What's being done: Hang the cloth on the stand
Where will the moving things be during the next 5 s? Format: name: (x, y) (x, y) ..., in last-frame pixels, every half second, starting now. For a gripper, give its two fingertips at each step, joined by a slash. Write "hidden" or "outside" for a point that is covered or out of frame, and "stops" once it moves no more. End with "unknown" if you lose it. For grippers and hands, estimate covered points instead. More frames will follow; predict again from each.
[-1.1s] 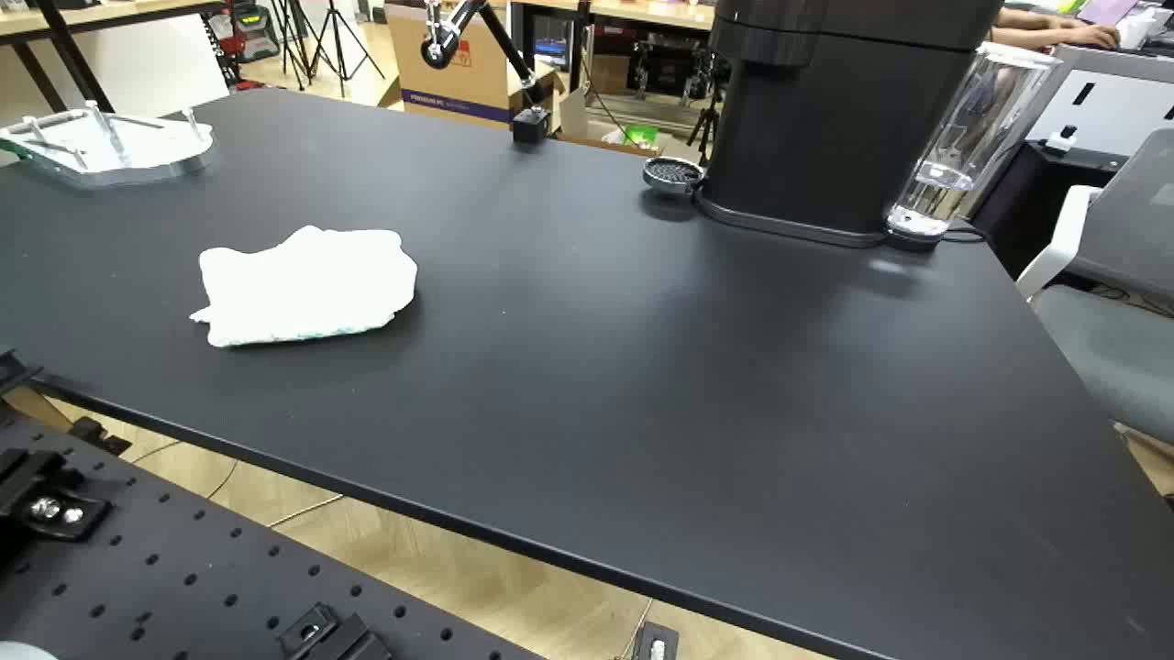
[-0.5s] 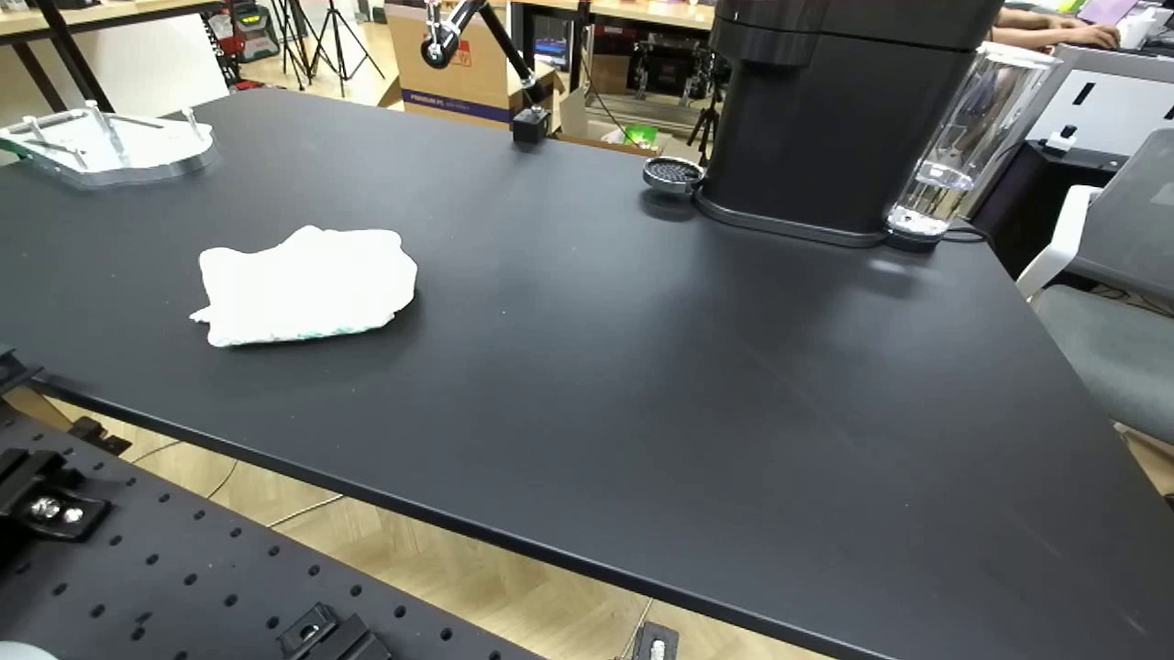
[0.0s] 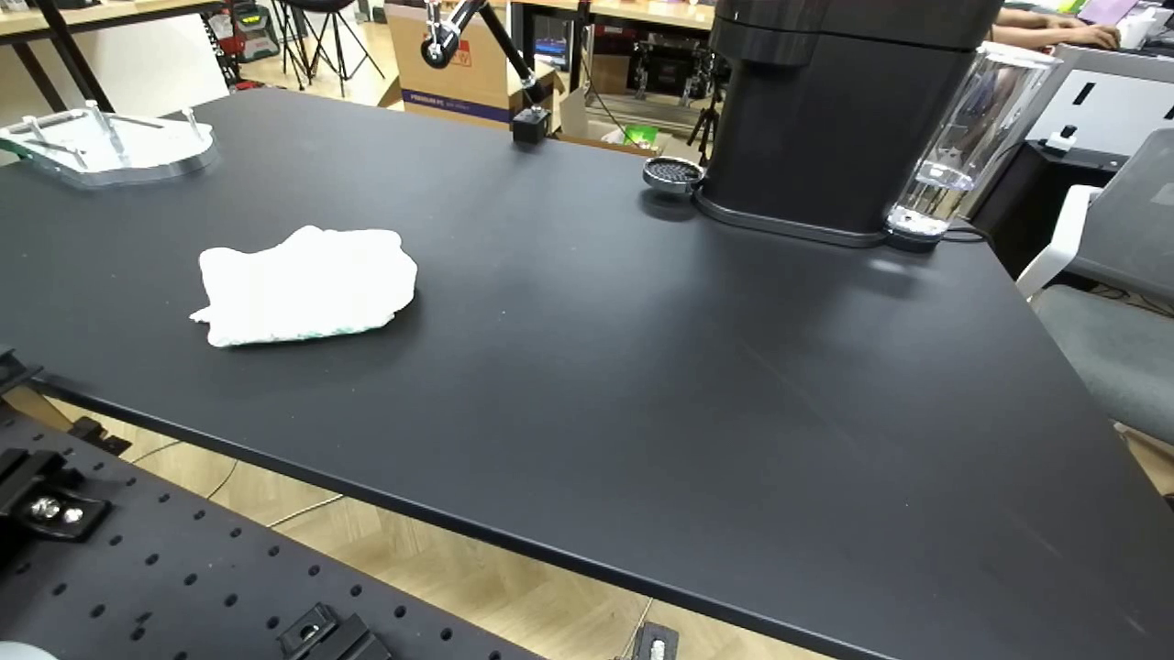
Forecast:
white and green patterned cloth: (306, 288) (306, 288) (306, 288) (306, 288) (306, 288) (306, 288) (305, 286) (325, 267) (329, 180) (332, 89) (343, 19)
gripper: outside (386, 124)/(295, 108) (394, 206)/(301, 202) (395, 212)/(301, 218) (413, 219)/(321, 235) (412, 254)/(323, 263) (373, 300)/(316, 298) (358, 279)/(345, 278) (356, 222)/(346, 221) (320, 96)/(309, 95) outside

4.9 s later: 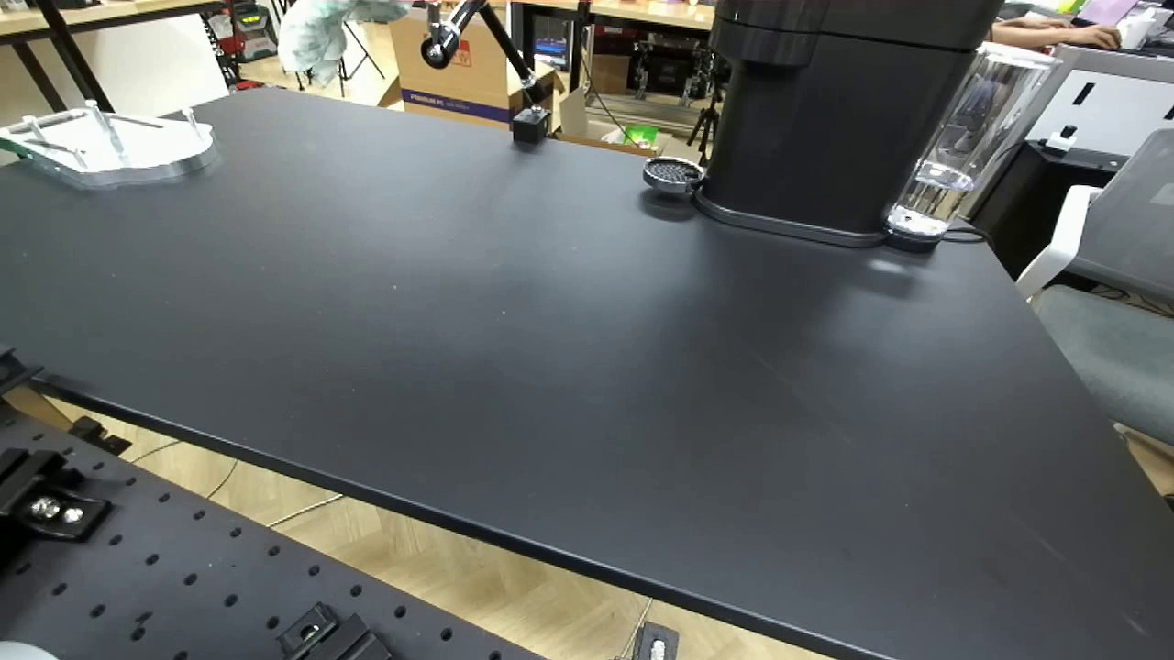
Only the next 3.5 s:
white and green patterned cloth: (334, 22) (368, 12) (420, 22) (430, 23) (440, 23) (450, 24) (452, 28) (457, 35)
gripper: outside outside (444, 7)/(434, 5) (470, 6)/(461, 5) (477, 17)/(449, 11) (490, 6)/outside outside outside

